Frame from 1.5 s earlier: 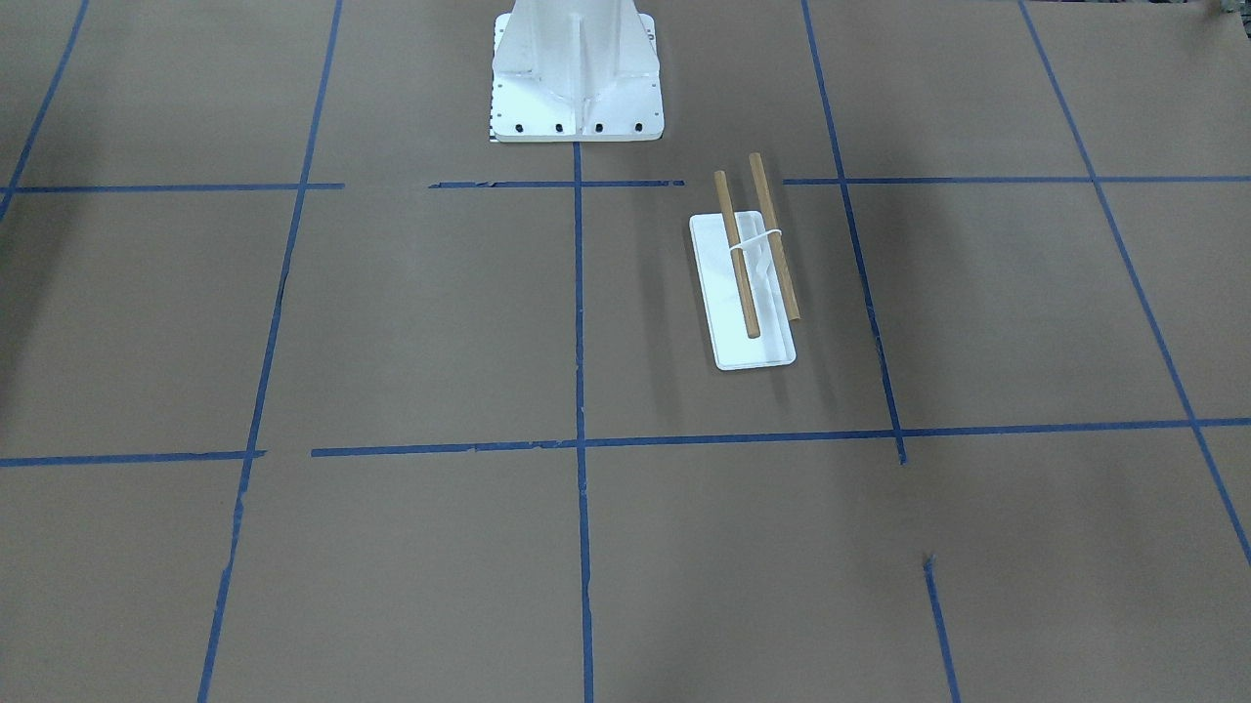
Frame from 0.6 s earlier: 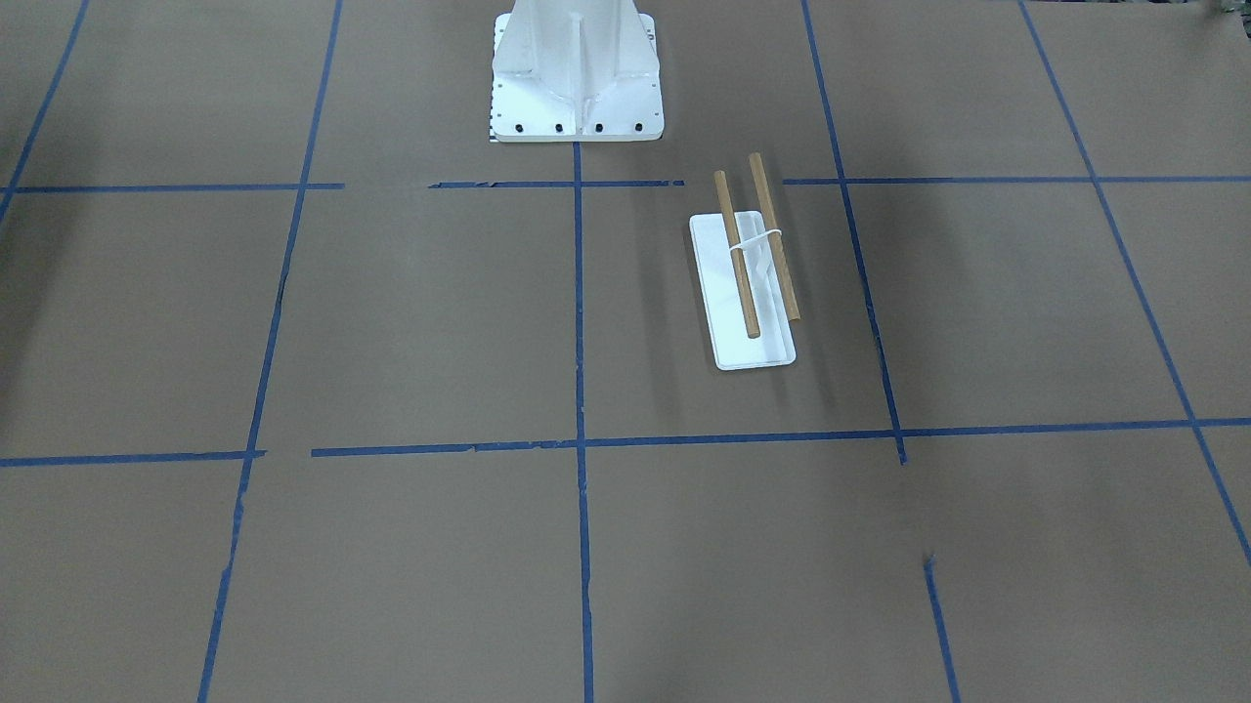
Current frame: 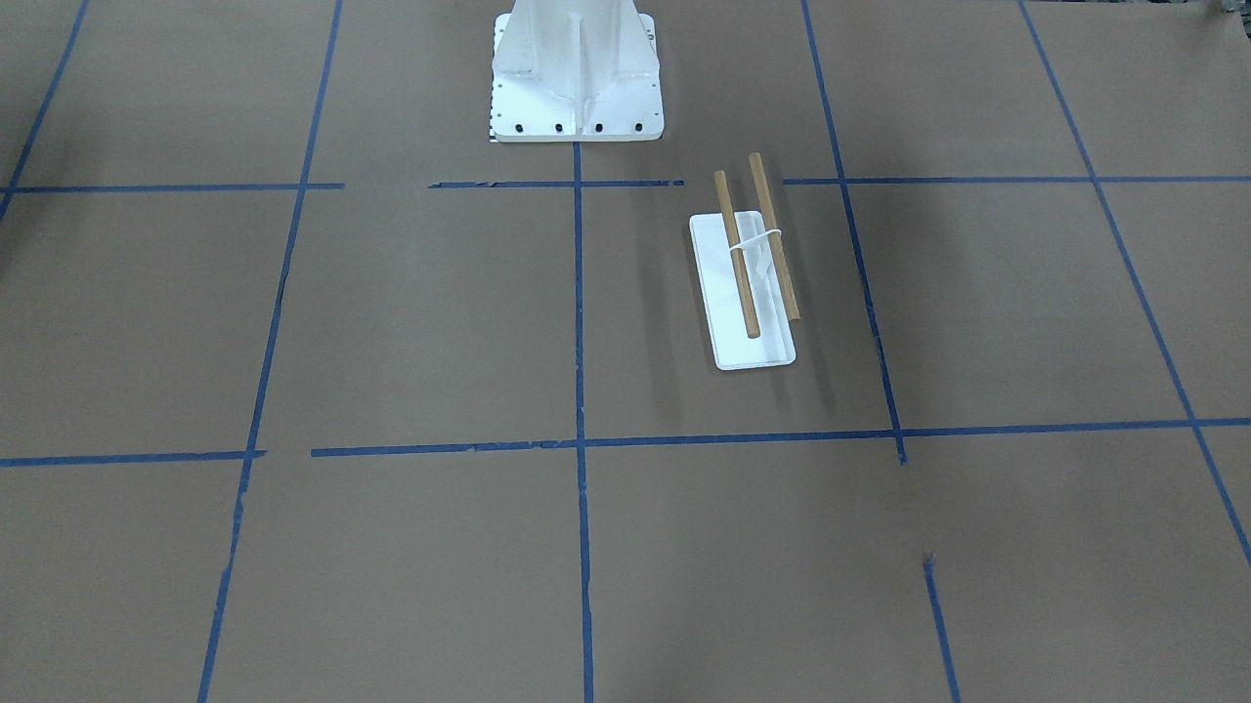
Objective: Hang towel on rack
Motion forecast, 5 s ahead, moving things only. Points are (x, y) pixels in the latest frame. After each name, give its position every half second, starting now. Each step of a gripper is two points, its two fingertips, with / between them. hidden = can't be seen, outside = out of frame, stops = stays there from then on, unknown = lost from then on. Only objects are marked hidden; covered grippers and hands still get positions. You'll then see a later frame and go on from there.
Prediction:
purple towel: hidden hidden hidden hidden hidden hidden hidden hidden hidden (47, 504) (186, 428)
robot's right gripper: outside outside outside outside outside outside outside outside outside outside (148, 393)/(136, 399)

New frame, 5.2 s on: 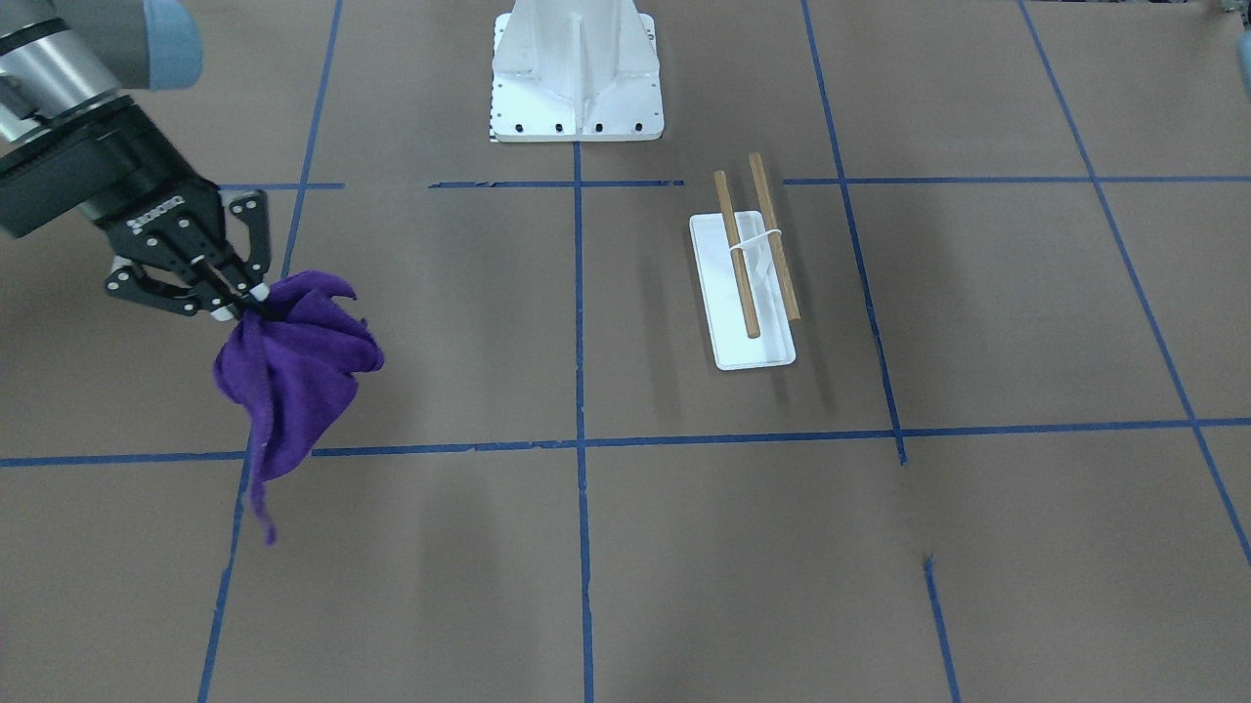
purple towel: (295, 369) (385, 328) (475, 287) (544, 255) (545, 251) (543, 247) (537, 242) (533, 241) (543, 270) (553, 298) (568, 307)
robot's left gripper: outside (1077, 316)/(1039, 287) (808, 279)/(757, 235) (635, 267)/(576, 215) (591, 300)/(526, 253) (575, 305)/(511, 261) (538, 289)/(505, 267) (521, 270)/(519, 269) stops
robot's right gripper: (264, 329)/(253, 335) (442, 254)/(434, 260) (505, 232)/(497, 237) (509, 226)/(501, 232) (510, 215)/(502, 221) (511, 211)/(503, 217) (512, 209)/(504, 215) (511, 208)/(502, 214) (518, 199)/(495, 216) (535, 162)/(460, 219) (483, 124)/(402, 181)

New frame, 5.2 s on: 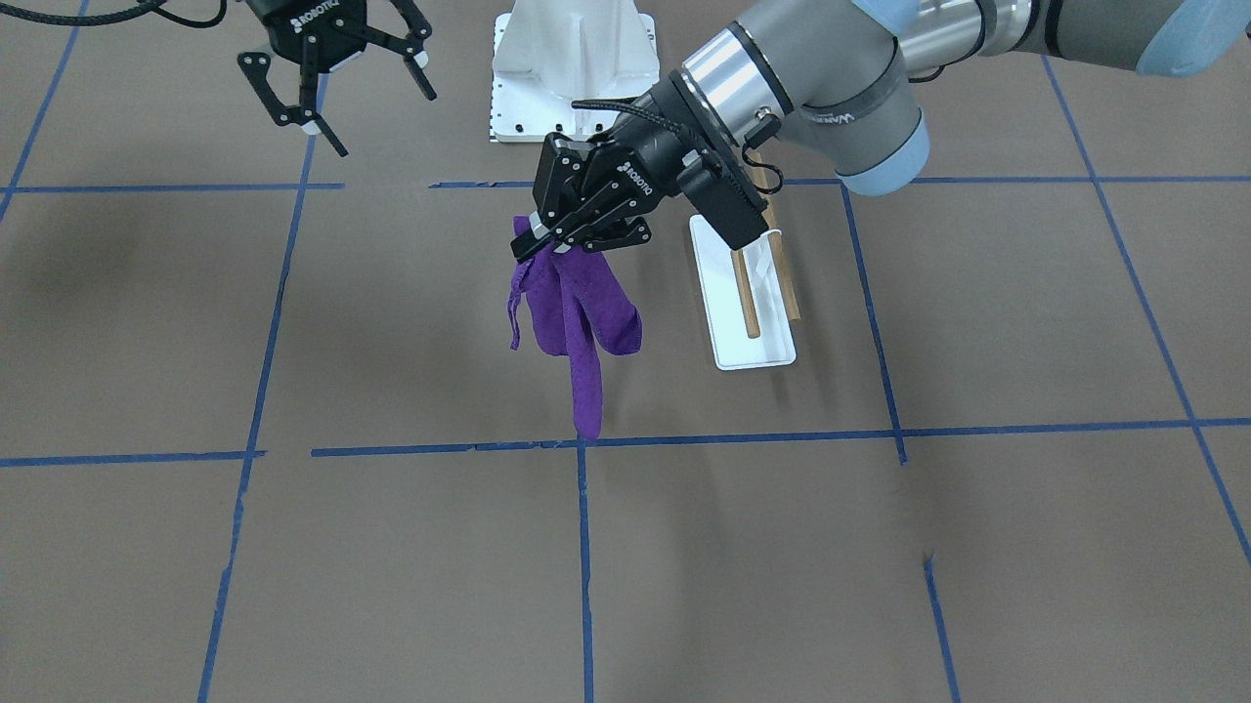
purple towel: (577, 307) (570, 292) (595, 282) (680, 278) (757, 276) (773, 279) (783, 282) (771, 285) (758, 288) stops
robot's left gripper: (516, 256)/(514, 255) (515, 246)/(513, 245) (573, 208)/(571, 207) (712, 218)/(710, 218) (843, 260)/(841, 260) (921, 274)/(919, 274) (917, 267)/(886, 276) (916, 245)/(844, 256) (996, 265)/(914, 267) (1195, 296)/(1097, 289) outside
robot's right gripper: (414, 96)/(329, 149) (202, 131)/(99, 170) outside outside outside outside outside outside outside outside outside

